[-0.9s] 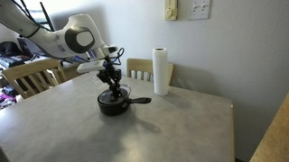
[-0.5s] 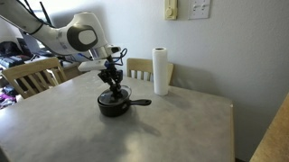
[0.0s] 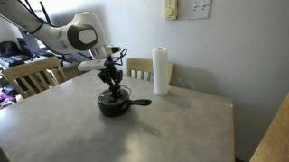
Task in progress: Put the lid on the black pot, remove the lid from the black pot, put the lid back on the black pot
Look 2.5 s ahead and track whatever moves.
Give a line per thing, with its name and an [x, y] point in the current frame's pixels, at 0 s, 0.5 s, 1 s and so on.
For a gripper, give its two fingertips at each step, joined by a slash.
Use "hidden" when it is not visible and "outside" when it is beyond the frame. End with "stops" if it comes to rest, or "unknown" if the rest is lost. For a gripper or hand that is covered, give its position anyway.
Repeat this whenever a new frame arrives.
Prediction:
gripper: [119, 89]/[113, 89] [118, 89]/[113, 89] [115, 90]/[110, 90] [116, 90]/[107, 90] [118, 86]/[104, 85] [113, 75]/[98, 73]

